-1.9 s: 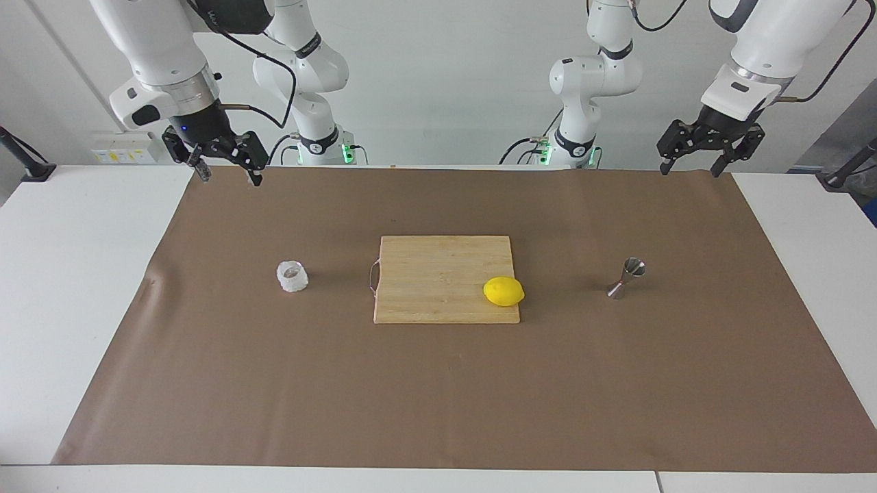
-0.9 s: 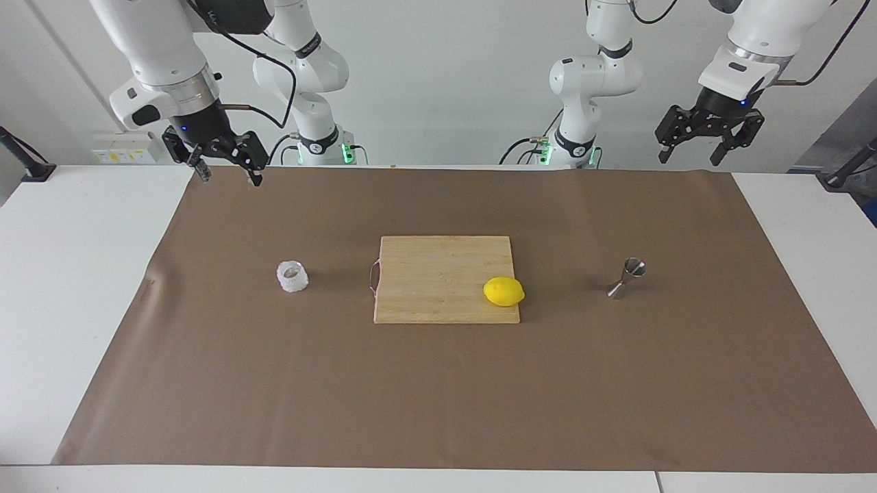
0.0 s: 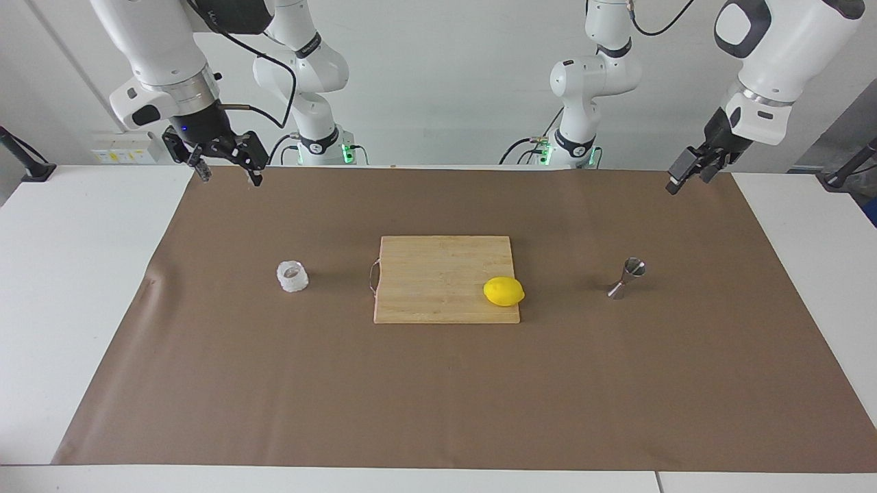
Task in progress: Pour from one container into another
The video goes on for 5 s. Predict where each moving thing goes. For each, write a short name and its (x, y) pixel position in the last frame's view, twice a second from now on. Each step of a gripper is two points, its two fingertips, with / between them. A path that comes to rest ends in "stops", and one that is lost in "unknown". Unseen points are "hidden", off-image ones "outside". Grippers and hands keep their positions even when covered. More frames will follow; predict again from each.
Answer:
robot's left gripper: (674, 190)/(706, 180) (678, 239)/(680, 214) (667, 271)/(662, 242) (667, 271)/(662, 242) (655, 279)/(649, 252) (646, 281)/(639, 253) (653, 282)/(645, 254) (649, 284)/(640, 255) (642, 286)/(634, 256) (651, 287)/(641, 258) (663, 289)/(652, 259)

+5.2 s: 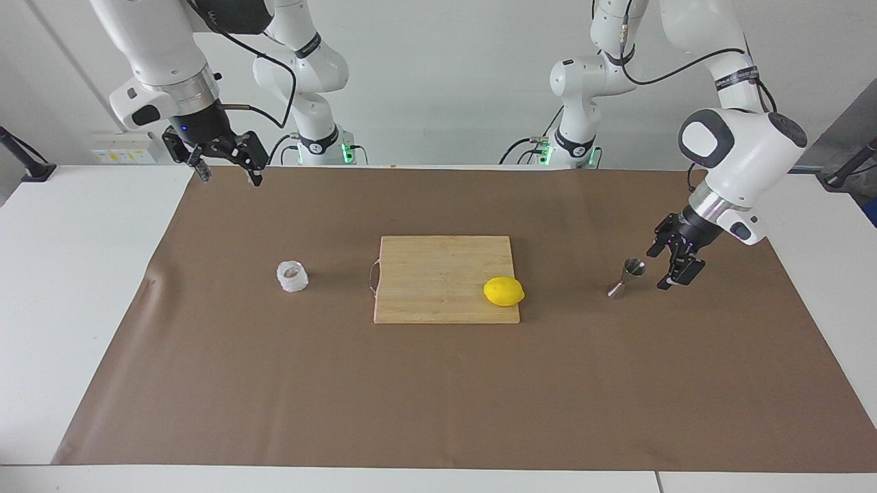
metal jigger: (626, 278) (626, 278) (626, 278) (626, 278) (626, 278) (626, 278) (628, 280) (638, 279) (648, 272) (626, 265) (571, 258)
robot's left gripper: (664, 287)/(653, 258) (661, 279)/(651, 249) (663, 283)/(650, 254) (648, 290)/(636, 262) (642, 291)/(629, 263) (644, 291)/(631, 264) (638, 289)/(630, 271) (634, 285)/(631, 277) (633, 282)/(632, 280) (625, 273)/(623, 271) (557, 271)/(555, 268)

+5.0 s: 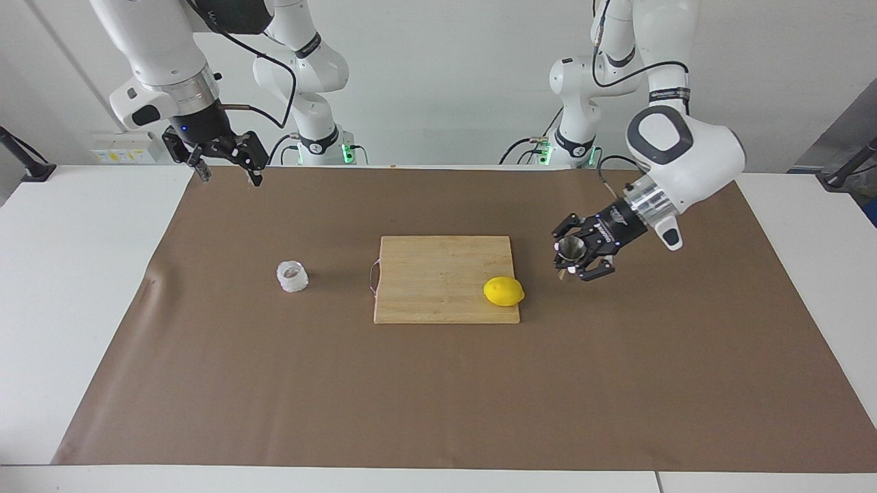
metal jigger: (569, 257) (498, 255) (472, 247) (457, 253) (442, 258) (434, 260) (433, 265) (430, 269) (427, 270) stops
robot's left gripper: (554, 272)/(552, 269) (486, 272)/(484, 270) (466, 262)/(463, 260) (451, 270)/(448, 269) (433, 275)/(431, 273) (427, 275)/(424, 273) (432, 283)/(429, 282) (422, 286)/(419, 285) (419, 286)/(415, 283) stops

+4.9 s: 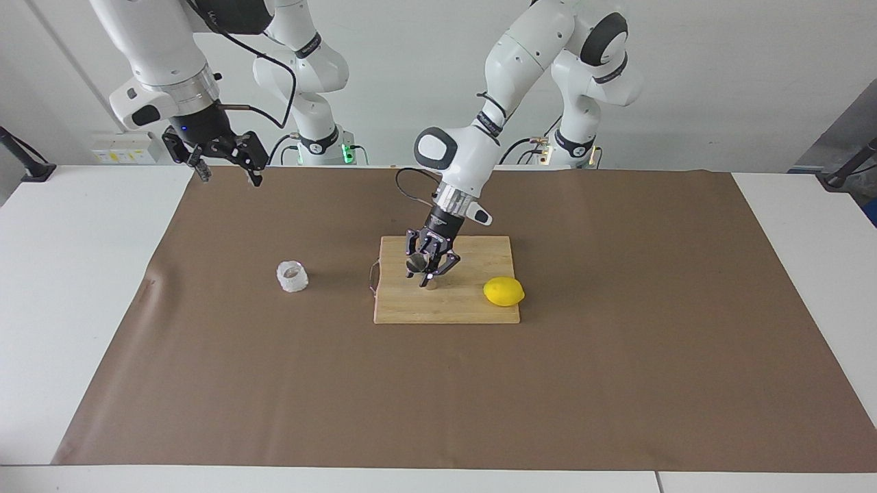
robot's left gripper: (423, 288)/(410, 280) (420, 285)/(407, 276) (425, 281)/(405, 268) (437, 270)/(409, 251) (441, 255)/(413, 233) (463, 267)/(435, 240) (483, 273)/(462, 241) (522, 278)/(511, 246) (578, 282)/(572, 250) (620, 275)/(626, 247) (652, 257)/(679, 240)
robot's right gripper: (209, 178)/(257, 182) (209, 178)/(257, 182) (209, 178)/(257, 182) (209, 178)/(257, 182) (196, 177)/(244, 183) (203, 178)/(251, 183) (225, 202)/(274, 194) (237, 232)/(274, 207) (252, 268)/(272, 235) (274, 283)/(287, 251) (273, 287)/(283, 256)

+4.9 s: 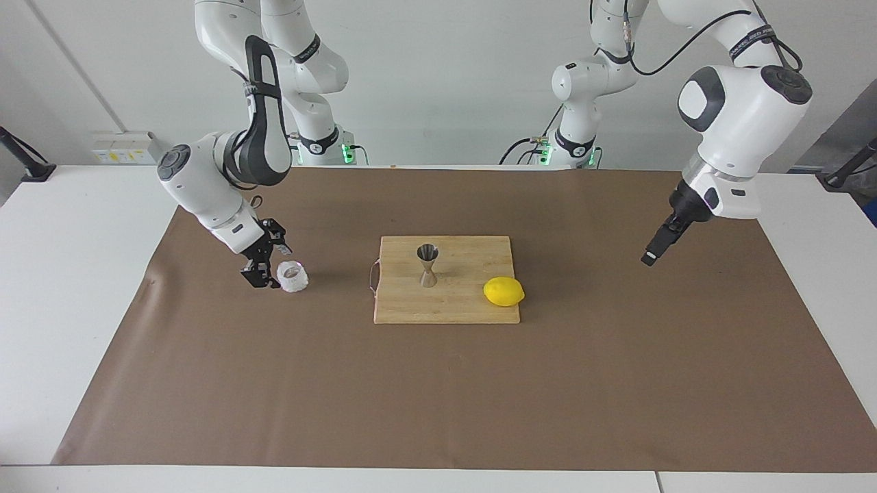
small translucent cup: (292, 277) (292, 277) (292, 277) (293, 277) (298, 278) (316, 276) (342, 269) (367, 258) (390, 251) (400, 253) (403, 255)
robot's left gripper: (650, 262)/(669, 241) (670, 236)/(712, 230) (665, 198)/(714, 198) (660, 190)/(708, 190) stops
robot's right gripper: (278, 287)/(288, 255) (277, 292)/(286, 262) (288, 298)/(296, 268) (295, 294)/(299, 277) (295, 294)/(299, 278) (319, 293)/(323, 276) (339, 286)/(344, 268) (364, 274)/(368, 256) (382, 269)/(386, 251) (392, 270)/(395, 253) (393, 272)/(397, 256)

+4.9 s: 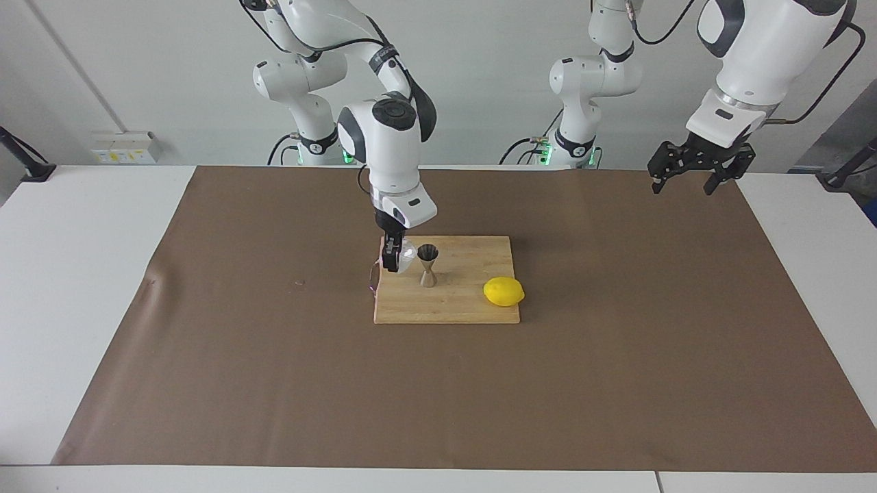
robot's right gripper: (393, 272)/(397, 256) (397, 270)/(401, 256) (403, 271)/(405, 257) (402, 271)/(402, 259) (401, 269)/(400, 258) (403, 263)/(401, 253) (403, 260)/(400, 251) stops

